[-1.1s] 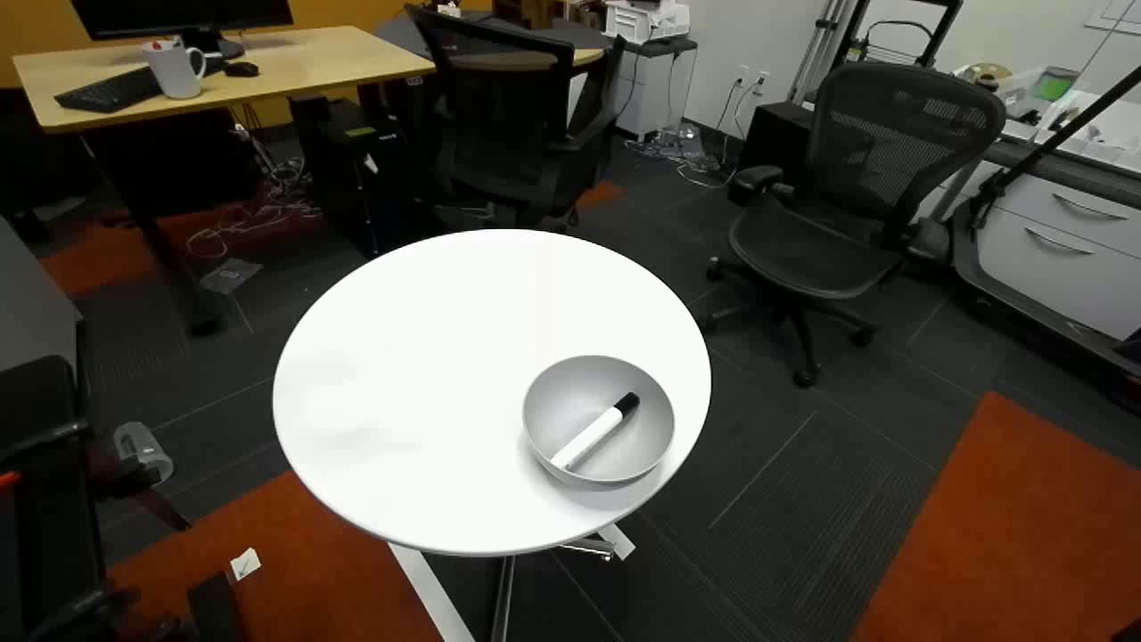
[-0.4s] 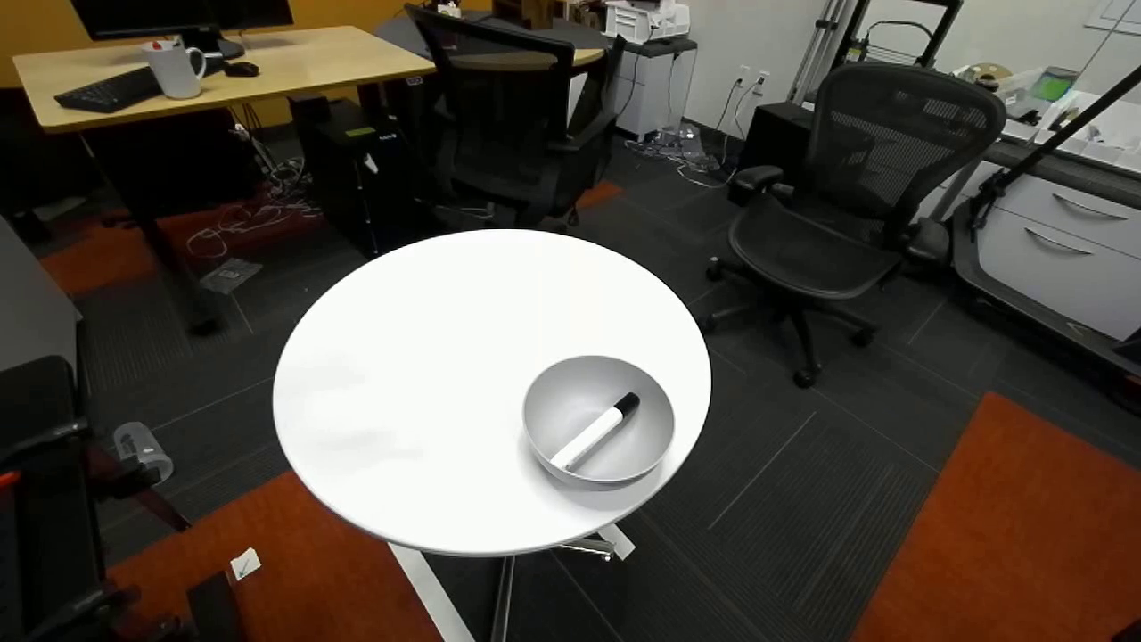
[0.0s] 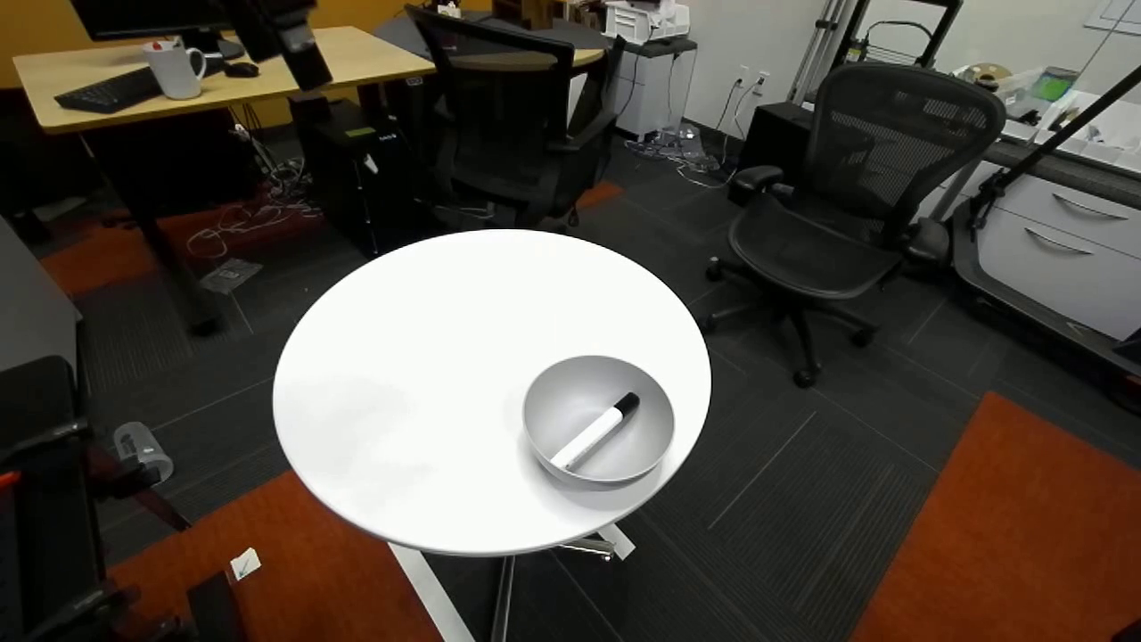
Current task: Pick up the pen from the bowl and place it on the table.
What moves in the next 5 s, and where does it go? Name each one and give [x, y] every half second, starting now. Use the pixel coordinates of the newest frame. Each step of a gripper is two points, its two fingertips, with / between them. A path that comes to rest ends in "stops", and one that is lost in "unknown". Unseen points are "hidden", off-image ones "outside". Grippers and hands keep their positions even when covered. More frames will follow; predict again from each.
gripper: [322, 80]/[273, 56] [450, 228]/[400, 192] [550, 301]/[494, 259] [590, 375]/[531, 324] [602, 390]/[542, 339] [602, 391]/[542, 341] [609, 413]/[550, 363] [623, 422]/[565, 373] [630, 429]/[574, 381] [633, 441]/[578, 394] [626, 448]/[581, 408]

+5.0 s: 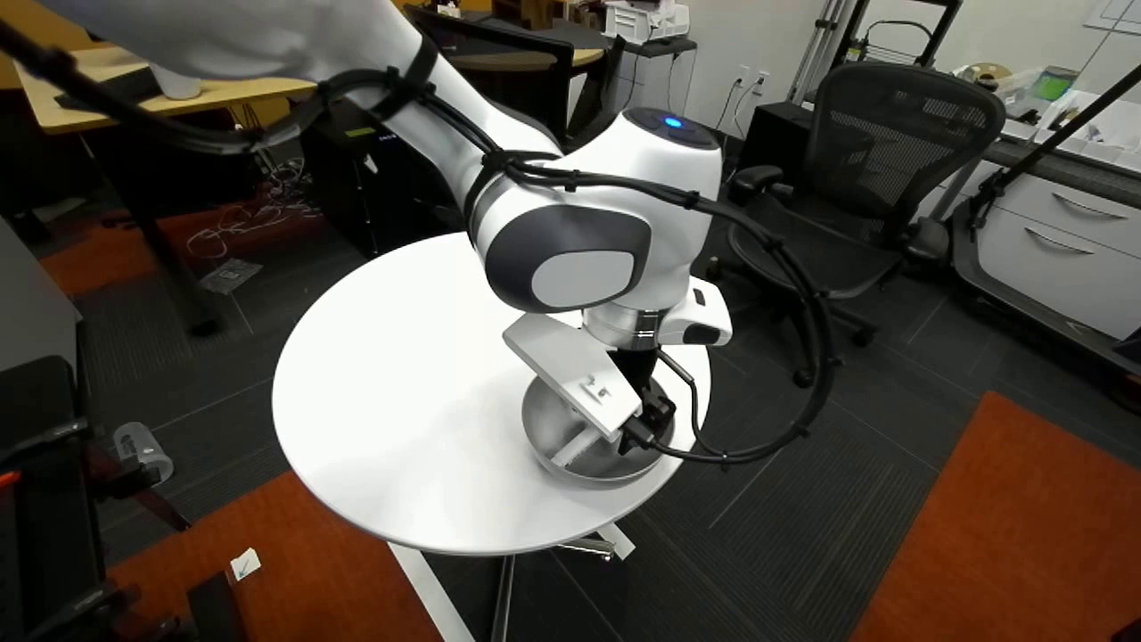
white pen with black cap: [594, 432] [596, 423] [599, 415] [603, 357] [581, 316] [563, 306] [563, 308] [564, 312] [569, 317] [583, 342] [565, 337]
gripper: [626, 448]/[581, 408] [612, 441]/[597, 427] [617, 427]/[606, 416] [624, 359]/[610, 350] [598, 317]/[585, 311] [580, 306]/[567, 300] [580, 307]/[568, 301] [577, 312]/[566, 306] [581, 317]/[563, 308] [598, 318]/[552, 296] [602, 319]/[552, 295]

